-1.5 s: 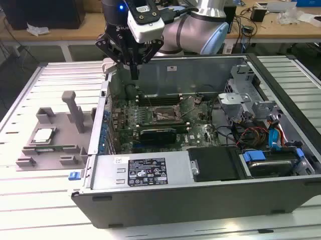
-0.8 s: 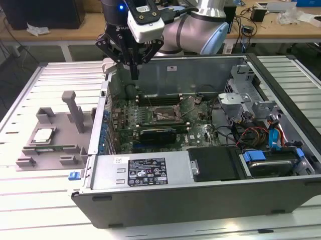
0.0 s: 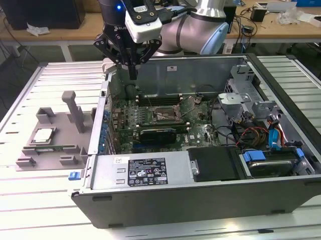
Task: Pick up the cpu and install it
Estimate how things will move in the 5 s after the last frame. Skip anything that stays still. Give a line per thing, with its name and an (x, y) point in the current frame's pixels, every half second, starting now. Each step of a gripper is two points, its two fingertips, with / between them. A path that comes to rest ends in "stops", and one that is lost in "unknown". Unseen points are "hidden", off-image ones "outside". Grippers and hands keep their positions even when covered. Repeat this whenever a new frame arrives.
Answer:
gripper: (135, 82)/(134, 82) (132, 82)/(132, 82) (130, 82)/(130, 82) (128, 82)/(128, 82) (125, 82)/(124, 82) (119, 82)/(119, 82) (116, 82)/(116, 82) (112, 82)/(111, 82) (107, 83)/(107, 83) (102, 83)/(102, 83) (96, 83)/(96, 83)

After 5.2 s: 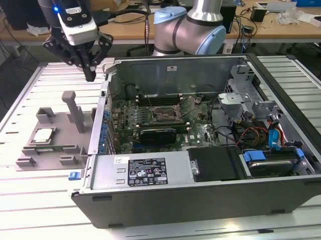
gripper: (94, 83)/(93, 83) (86, 84)/(86, 84) (79, 85)/(79, 85) (72, 86)/(72, 86) (64, 88)/(64, 88) (57, 89)/(57, 89) (50, 91)/(50, 91) (47, 93)/(47, 93) (45, 95)/(45, 95) (43, 98)/(42, 98) (41, 101)/(41, 101)

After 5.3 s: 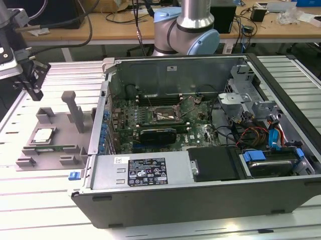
gripper: (40, 103)/(39, 103) (39, 105)/(38, 105) (38, 106)/(38, 106) (38, 106)/(38, 106) (38, 106)/(38, 106) (38, 108)/(37, 108) (38, 110)/(38, 110) (39, 113)/(39, 113) (40, 116)/(40, 116) (41, 118)/(41, 118) (41, 122)/(41, 122)

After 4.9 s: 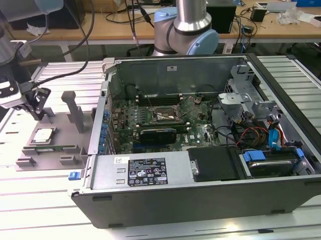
gripper: (41, 121)/(41, 121) (42, 125)/(42, 125) (42, 128)/(42, 128) (42, 130)/(41, 130) (42, 133)/(42, 133) (42, 134)/(41, 134) (42, 134)/(41, 134) (47, 134)/(35, 134) (49, 133)/(33, 134) (50, 134)/(34, 135) (50, 136)/(35, 136)

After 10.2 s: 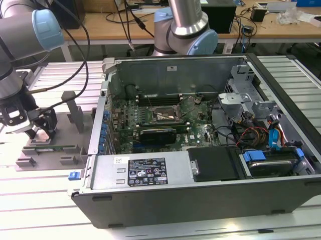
square silver CPU: (43, 136) (43, 136) (43, 136) (43, 136) (42, 134) (41, 132) (39, 130) (36, 125) (32, 121) (28, 115) (23, 107)
gripper: (53, 138)/(36, 139) (54, 138)/(36, 139) (54, 138)/(36, 139) (53, 138)/(37, 139) (53, 138)/(37, 139) (52, 137)/(37, 138) (49, 133)/(33, 134) (46, 128)/(30, 129) (43, 124)/(26, 124) (39, 117)/(22, 118) (35, 111)/(17, 112)

